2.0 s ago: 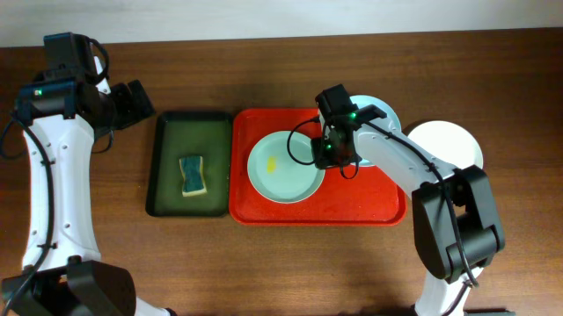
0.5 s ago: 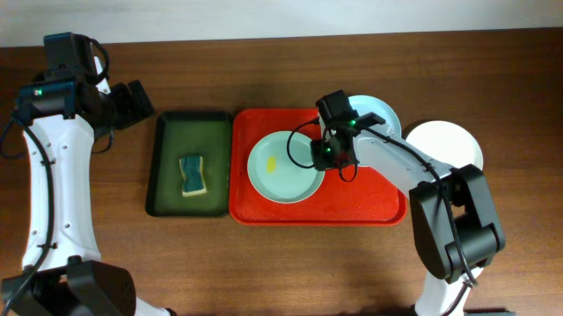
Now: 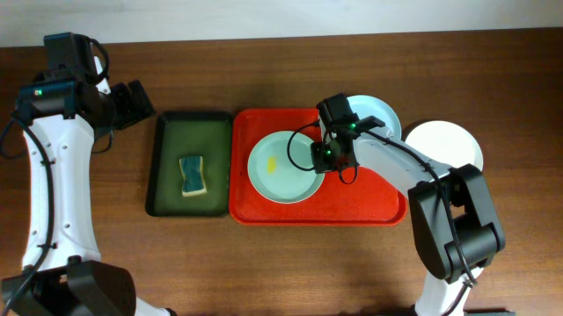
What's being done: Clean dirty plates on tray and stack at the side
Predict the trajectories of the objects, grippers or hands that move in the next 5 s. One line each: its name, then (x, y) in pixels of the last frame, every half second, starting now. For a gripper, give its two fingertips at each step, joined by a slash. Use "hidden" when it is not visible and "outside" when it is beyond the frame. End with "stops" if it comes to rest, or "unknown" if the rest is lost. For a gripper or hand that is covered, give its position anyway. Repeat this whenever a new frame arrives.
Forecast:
green and yellow sponge: (193, 176) (193, 176) (193, 176) (193, 176) (193, 176) (183, 162) (172, 146) (160, 129) (158, 126) (163, 129) (182, 138)
robot's left gripper: (102, 128)/(146, 105) (102, 128)/(146, 105) (155, 158)/(195, 142) (179, 167)/(200, 162) (183, 175)/(199, 171) (190, 180)/(197, 179) (166, 136)/(166, 136) (157, 133)/(157, 133) (157, 133)/(157, 133) (164, 137)/(164, 137) (163, 128)/(163, 128)

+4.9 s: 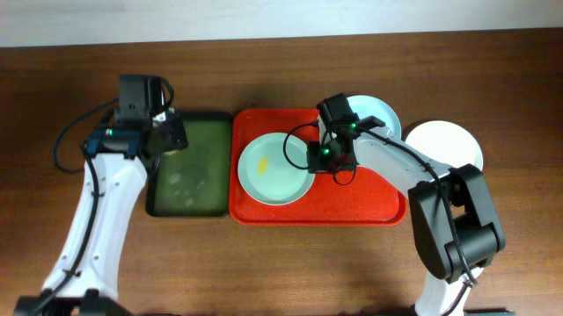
green and yellow sponge: (170, 134) (233, 151) (255, 160) (261, 160) (273, 161) (264, 160) (259, 170) (259, 175) (271, 170) (263, 165) (274, 168)
robot's left gripper: (165, 133)/(165, 133) (241, 142)/(241, 142) (258, 155)/(258, 155) (261, 163)/(261, 163) (279, 159)/(279, 159) (261, 157)/(261, 157) (261, 163)/(261, 163) (264, 170)/(264, 170) (268, 152)/(268, 152) (260, 160)/(260, 160) (301, 168)/(301, 168)

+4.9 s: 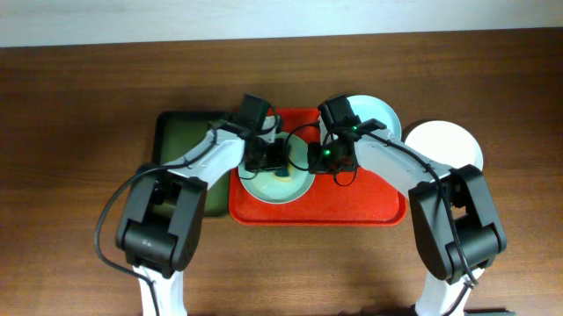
green and yellow sponge: (282, 167) (241, 170) (200, 174) (191, 174) stops
pale green plate: (276, 167) (276, 167) (275, 168) (277, 168) (280, 168) (282, 169) (248, 140) (214, 111) (199, 86) (196, 62) (214, 128)
robot's left gripper: (285, 162)/(285, 162) (259, 146)/(259, 146) (194, 164)/(194, 164) (168, 148)/(196, 143) (62, 156)/(103, 126) stops
robot's right gripper: (315, 167)/(315, 167) (311, 167)/(317, 167) (309, 167)/(319, 167) (308, 167)/(320, 167) (308, 168)/(321, 168) (321, 172)/(321, 172) (309, 125)/(309, 125) (254, 121)/(254, 121) (230, 70)/(230, 70) (229, 62)/(229, 61) (251, 123)/(251, 123)

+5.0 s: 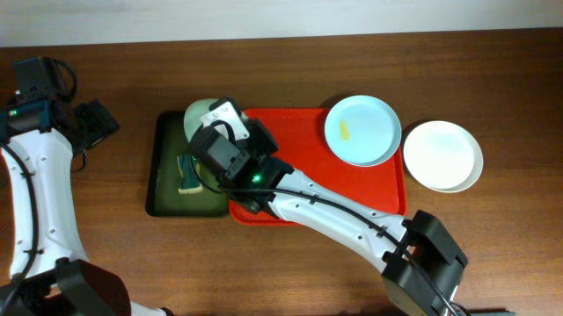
pale green plate: (214, 128) (296, 98) (349, 119) (402, 139) (444, 155) stops
light blue plate: (362, 131) (362, 131) (362, 131) (362, 131) (362, 131) (362, 131) (362, 131) (362, 131) (342, 145) (327, 156) (327, 156)
robot's right gripper: (251, 123)/(251, 123) (340, 106)/(340, 106) (494, 175)/(494, 175) (456, 169)/(481, 190) (331, 152)/(358, 148) (327, 149)/(338, 145) (326, 148)/(333, 146) (328, 151)/(335, 148) (302, 164)/(306, 164) (284, 142)/(296, 144) (372, 161)/(386, 165)

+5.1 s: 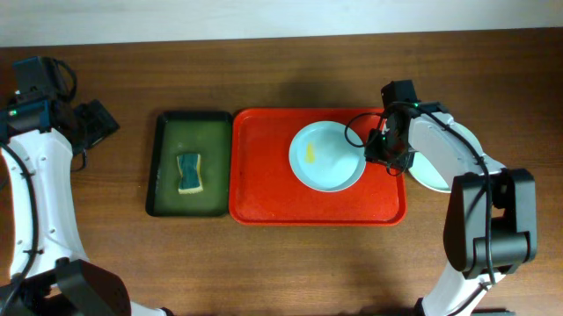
light blue plate: (327, 156) (326, 157) (289, 175) (303, 173) (303, 173) (300, 165) (304, 163) stops
robot's right gripper: (371, 159)/(385, 163) (364, 164)/(364, 164) (328, 176)/(330, 176) (334, 158)/(350, 160) (337, 176)/(345, 177) (339, 170)/(339, 170) (342, 174)/(346, 175) (346, 166)/(356, 167) (342, 164)/(348, 164) stops

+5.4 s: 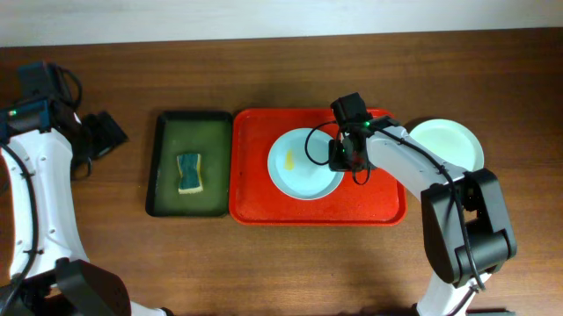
green and yellow sponge: (189, 173) (189, 173) (189, 173) (189, 173) (189, 173) (189, 173) (189, 173) (189, 176) (188, 178) (187, 181) (178, 161)
robot's left gripper: (75, 170)/(116, 140) (164, 166)/(180, 161) (157, 167)/(188, 159) (171, 180)/(193, 174) (181, 163)/(196, 159) (182, 174)/(198, 170) (183, 171)/(201, 168) (179, 175)/(195, 171) (183, 180)/(195, 177) (188, 182)/(188, 182) (166, 145)/(166, 145)

